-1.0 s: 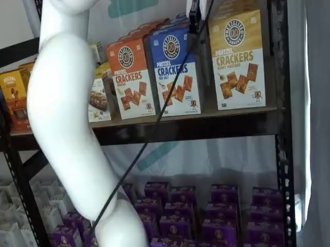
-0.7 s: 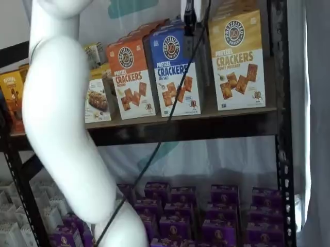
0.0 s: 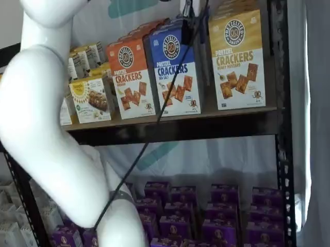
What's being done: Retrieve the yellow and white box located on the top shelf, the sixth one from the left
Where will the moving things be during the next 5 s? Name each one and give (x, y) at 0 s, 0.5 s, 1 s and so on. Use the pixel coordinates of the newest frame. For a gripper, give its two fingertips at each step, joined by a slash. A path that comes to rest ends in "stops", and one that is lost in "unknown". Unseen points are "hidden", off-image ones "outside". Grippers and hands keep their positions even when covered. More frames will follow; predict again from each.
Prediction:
black two-finger gripper: (186, 44)/(203, 43) (196, 37)/(204, 38) (212, 32)/(211, 33) (217, 36)/(218, 33) (220, 40)/(222, 35) (222, 39)/(225, 35) (222, 39)/(226, 35) (223, 40)/(226, 35) (223, 40)/(226, 36) (223, 40)/(226, 36) (222, 37)/(225, 34)

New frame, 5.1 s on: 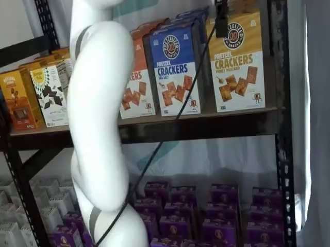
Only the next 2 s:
yellow and white pretzel crackers box: (237, 62) (236, 62) (232, 58) (225, 66) (218, 74)
black two-finger gripper: (222, 37)/(225, 34) (221, 37)/(225, 34) (217, 35)/(221, 32) (209, 41)/(213, 38) (201, 47)/(205, 44)

